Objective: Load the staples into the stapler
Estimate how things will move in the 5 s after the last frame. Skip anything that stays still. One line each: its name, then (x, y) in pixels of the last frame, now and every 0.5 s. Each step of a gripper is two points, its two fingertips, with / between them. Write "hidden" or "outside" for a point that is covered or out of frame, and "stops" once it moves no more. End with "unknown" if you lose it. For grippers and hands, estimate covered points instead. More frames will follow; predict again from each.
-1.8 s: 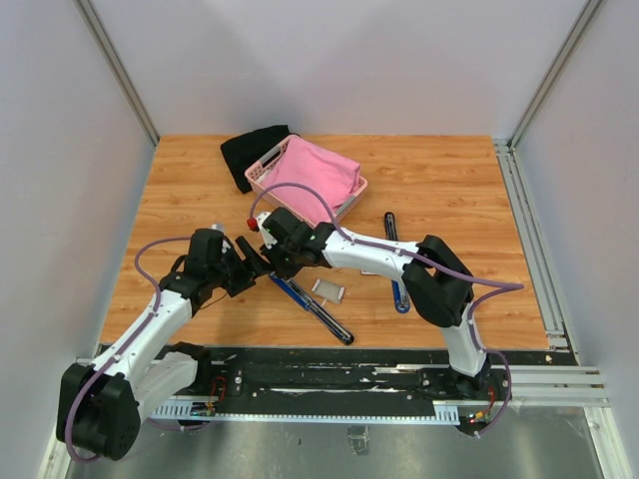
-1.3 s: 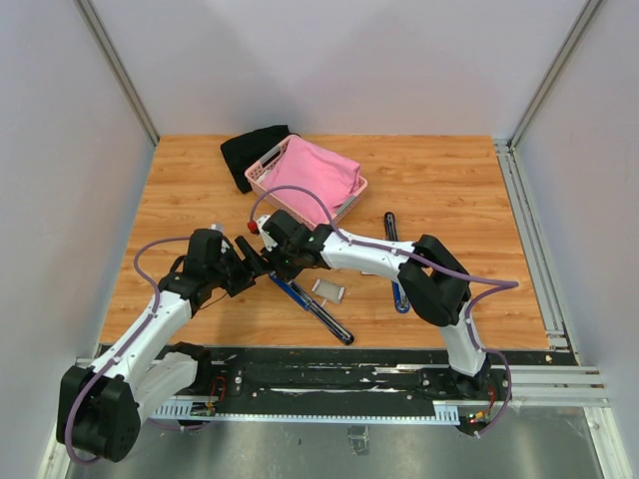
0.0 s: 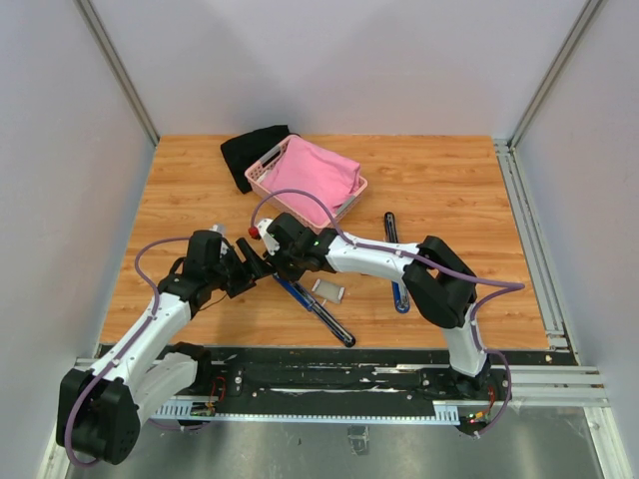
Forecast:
robot's left gripper: (255, 282)/(273, 269) (254, 283)/(272, 269) (254, 283)/(272, 269) (254, 281)/(273, 267) (265, 279)/(281, 267) (272, 277)/(283, 269) stops
robot's right gripper: (281, 279)/(284, 276) (284, 283)/(287, 280) (287, 286)/(289, 282) (290, 285)/(293, 282) (296, 279)/(299, 276) (294, 281)/(297, 278) stops

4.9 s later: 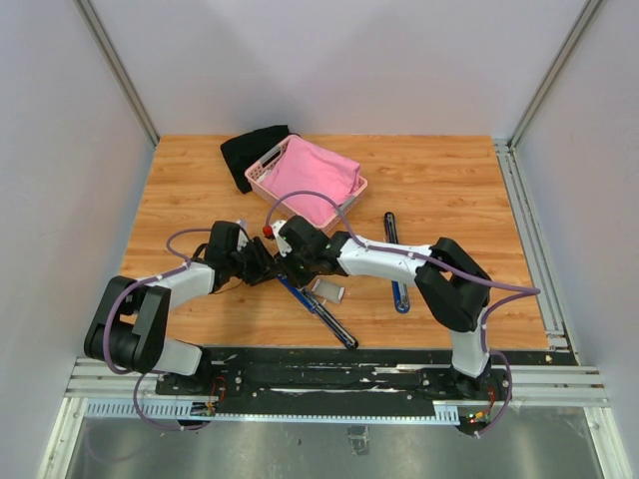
robot's left gripper: (275, 276)/(284, 269) (275, 276)/(284, 269) (275, 276)/(284, 269) (275, 276)/(284, 269) (273, 275)/(284, 267) (257, 261)/(278, 252) (258, 254)/(279, 249) stops
robot's right gripper: (290, 284)/(293, 281) (292, 284)/(295, 281) (292, 286)/(294, 283) (293, 287)/(296, 284) (293, 287)/(296, 284) (305, 273)/(308, 270) (306, 284)/(309, 281) (302, 292)/(306, 289) stops

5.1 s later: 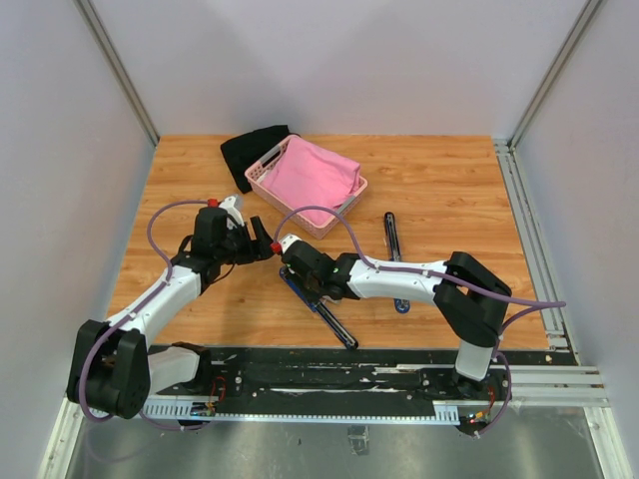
robot's left gripper: (258, 250)/(279, 246) (258, 250)/(279, 246) (258, 250)/(279, 246) (257, 250)/(278, 246) (257, 250)/(278, 246) (257, 255)/(278, 251) (256, 256)/(277, 251) (270, 262)/(288, 255) (280, 249)/(299, 242) (292, 241)/(309, 238) (292, 259)/(308, 257)
robot's right gripper: (304, 293)/(307, 290) (303, 292)/(306, 289) (304, 292)/(307, 289) (303, 293)/(306, 290) (303, 291)/(306, 288) (297, 285)/(302, 281) (299, 282)/(310, 274) (325, 259)/(335, 254) (337, 286)/(348, 281) (344, 287)/(360, 280) (338, 288)/(364, 277)

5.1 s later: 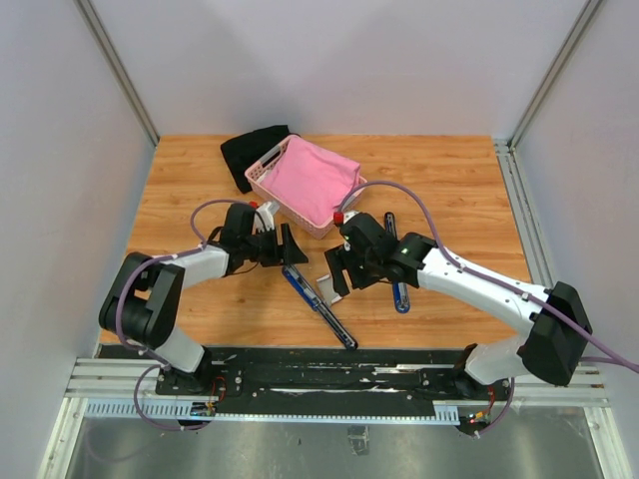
robot's left gripper: (291, 261)/(307, 259) (280, 275)/(297, 270) (275, 281)/(292, 273) (274, 280)/(292, 272) (274, 281)/(291, 273) (273, 282)/(291, 274) (273, 282)/(291, 274) (274, 282)/(291, 274) (273, 282)/(290, 274) (271, 281)/(289, 272) (246, 275)/(264, 259)
robot's right gripper: (336, 288)/(361, 276) (315, 300)/(328, 292) (300, 299)/(306, 294) (302, 301)/(308, 296) (303, 301)/(308, 297) (304, 301)/(307, 298) (307, 302)/(312, 297) (308, 300)/(310, 297) (307, 297)/(309, 295) (304, 303)/(310, 296) (302, 307)/(308, 297)

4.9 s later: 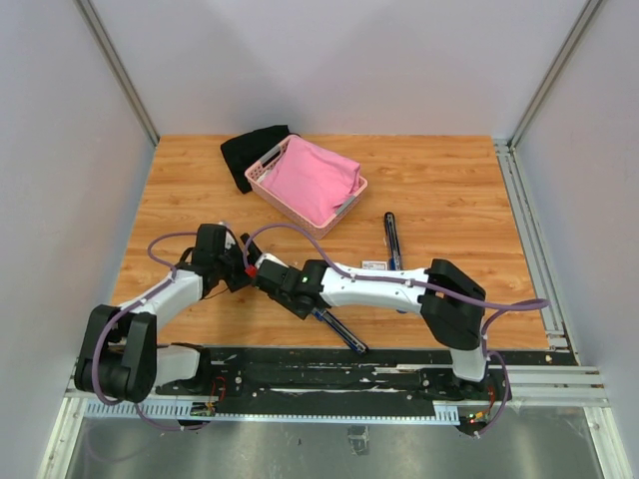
robot's left gripper: (254, 280)/(273, 265) (239, 273)/(258, 255) (239, 274)/(258, 256) (240, 276)/(258, 258) (239, 275)/(258, 257) (239, 274)/(258, 256) (241, 279)/(261, 264) stops
robot's right gripper: (303, 307)/(309, 296) (302, 311)/(307, 302) (303, 304)/(307, 296) (305, 307)/(309, 299) (308, 304)/(310, 299) (305, 296)/(307, 292) (308, 295)/(311, 291) (295, 285)/(298, 282) stops

